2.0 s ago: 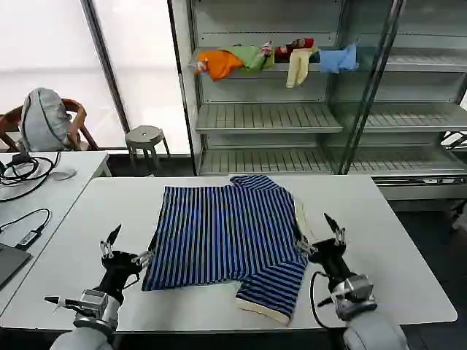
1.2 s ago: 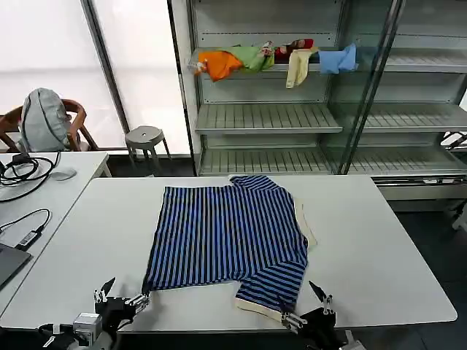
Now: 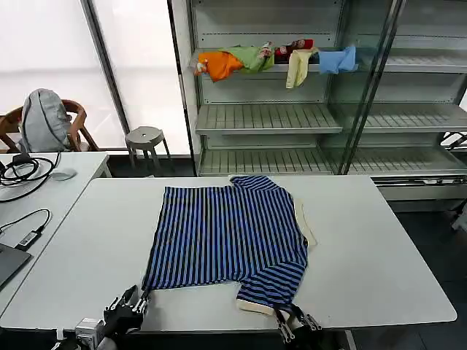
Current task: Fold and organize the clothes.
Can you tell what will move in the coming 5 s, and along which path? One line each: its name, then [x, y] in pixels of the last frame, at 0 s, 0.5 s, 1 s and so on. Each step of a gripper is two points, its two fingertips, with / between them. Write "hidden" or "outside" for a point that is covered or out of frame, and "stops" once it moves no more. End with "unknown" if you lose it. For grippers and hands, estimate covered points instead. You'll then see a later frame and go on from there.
blue striped shirt: [232, 240] [232, 234] [232, 228] [232, 220] [232, 217] [231, 217] [231, 217] [231, 217] [231, 217] [231, 217] [228, 222]
robot's left gripper: [142, 289]/[143, 289] [150, 276]/[151, 276] [156, 247]/[156, 247] [156, 230]/[157, 230] [157, 225]/[157, 225] [157, 223]/[157, 223] [145, 224]/[167, 224] [137, 223]/[160, 224] [154, 242]/[155, 242] [153, 246]/[154, 246] [148, 251]/[148, 251]
robot's right gripper: [283, 308]/[283, 308] [287, 282]/[287, 282] [286, 243]/[286, 243] [282, 223]/[282, 223] [282, 218]/[282, 218] [281, 214]/[281, 214] [272, 213]/[294, 207] [283, 218]/[306, 212] [295, 237]/[295, 237] [296, 241]/[296, 241] [299, 250]/[299, 250]

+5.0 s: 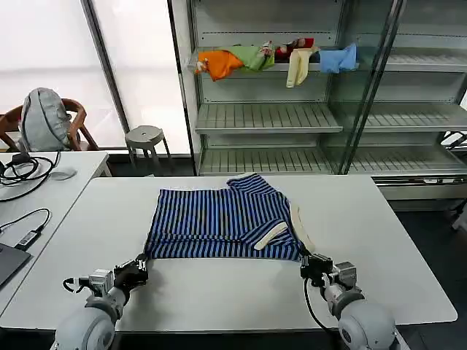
blue striped shirt: [228, 222] [227, 242] [224, 257] stops
robot's left gripper: [148, 251]/[148, 251] [141, 269]/[142, 269] [118, 290]/[147, 293] [113, 269]/[144, 275] [123, 231]/[150, 236] [130, 217]/[154, 220] [135, 216]/[157, 219] [136, 216]/[157, 218] [149, 219]/[150, 220] [152, 216]/[152, 216] [152, 215]/[152, 215]
robot's right gripper: [299, 250]/[299, 250] [308, 271]/[308, 271] [299, 290]/[325, 279] [297, 264]/[324, 253] [272, 216]/[296, 208] [254, 188]/[276, 183] [244, 192]/[264, 187] [243, 196]/[262, 192] [250, 195]/[250, 195] [250, 194]/[250, 194] [255, 193]/[255, 193]

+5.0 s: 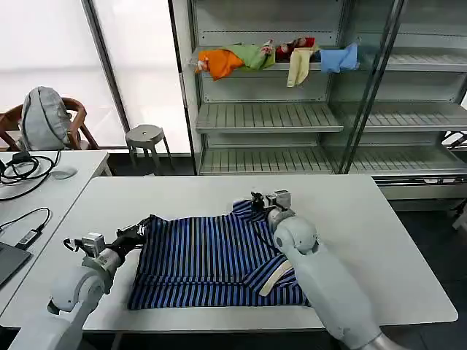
blue striped shirt: [223, 260] [224, 264] [225, 271] stops
robot's left gripper: [152, 215]/[152, 215] [150, 227]/[150, 227] [146, 243]/[147, 243] [145, 251]/[145, 251] [144, 254]/[145, 254] [143, 259]/[144, 259] [144, 265]/[145, 265] [130, 265]/[156, 270] [130, 253]/[156, 257] [131, 265]/[158, 264] [128, 264]/[155, 259]
robot's right gripper: [255, 193]/[255, 193] [268, 207]/[268, 207] [273, 225]/[273, 225] [274, 232]/[274, 232] [277, 238]/[277, 238] [278, 242]/[278, 242] [279, 244]/[279, 244] [269, 247]/[293, 241] [277, 241]/[303, 235] [285, 236]/[311, 231] [285, 240]/[311, 234]

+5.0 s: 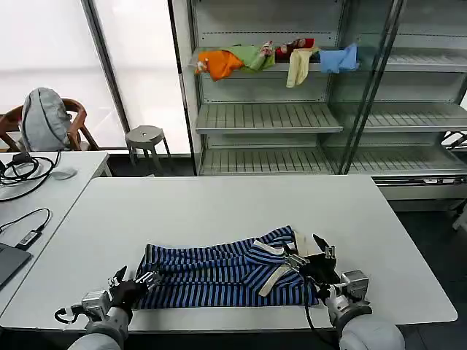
blue striped shirt: [225, 273] [226, 273] [219, 273] [185, 271] [150, 269] [119, 265] [142, 265] [153, 265] stops
robot's left gripper: [128, 264]/[155, 259] [131, 271]/[158, 267] [150, 274]/[150, 274] [155, 273]/[155, 273] [106, 259]/[106, 259] [40, 235]/[40, 235] [101, 225]/[102, 225] [156, 234]/[157, 234] [158, 231]/[159, 231] [163, 241]/[190, 246] [166, 220]/[194, 224]
robot's right gripper: [285, 240]/[311, 234] [286, 239]/[312, 233] [285, 240]/[312, 235] [285, 240]/[312, 234] [290, 234]/[317, 228] [293, 232]/[320, 227] [300, 233]/[328, 228] [307, 233]/[335, 229] stops

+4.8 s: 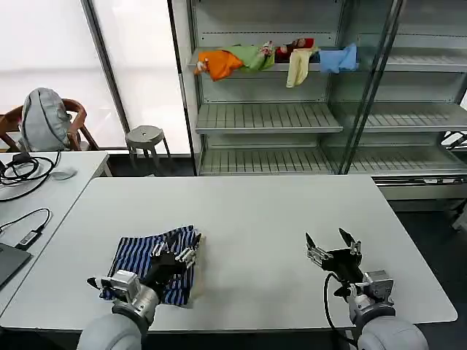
blue striped shirt: [155, 267] [155, 267] [155, 267] [155, 267] [155, 267] [155, 267] [155, 267] [155, 267] [157, 267] [149, 265] [114, 263]
robot's left gripper: [176, 234]/[203, 237] [133, 209]/[163, 213] [109, 209]/[138, 211] [116, 213]/[142, 213] [107, 241]/[132, 237] [106, 254]/[129, 247] [108, 258]/[129, 249] [115, 262]/[134, 253] [126, 259]/[126, 259] [127, 257]/[128, 257] [98, 244]/[99, 243]
robot's right gripper: [309, 233]/[337, 228] [305, 226]/[333, 222] [302, 220]/[330, 215] [300, 220]/[328, 215] [302, 223]/[330, 218] [305, 225]/[333, 221] [303, 227]/[331, 221] stops

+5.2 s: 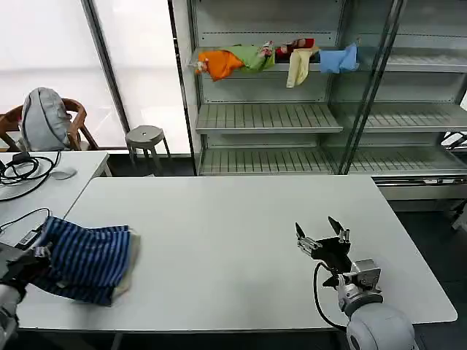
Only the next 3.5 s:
blue striped shirt: [85, 262] [67, 254] [150, 263] [176, 255] [188, 249] [196, 249] [199, 250] [199, 250]
robot's left gripper: [65, 239]/[67, 239] [46, 219]/[47, 219] [165, 241]/[167, 242] [207, 234]/[209, 235] [211, 218]/[217, 220] [224, 216]/[250, 225] [177, 194]/[206, 201] [105, 195]/[136, 200]
robot's right gripper: [298, 223]/[326, 217] [303, 225]/[331, 219] [312, 230]/[341, 224] [318, 224]/[347, 218] [319, 214]/[347, 208] [323, 205]/[351, 199] [312, 199]/[339, 193] [292, 199]/[318, 192]

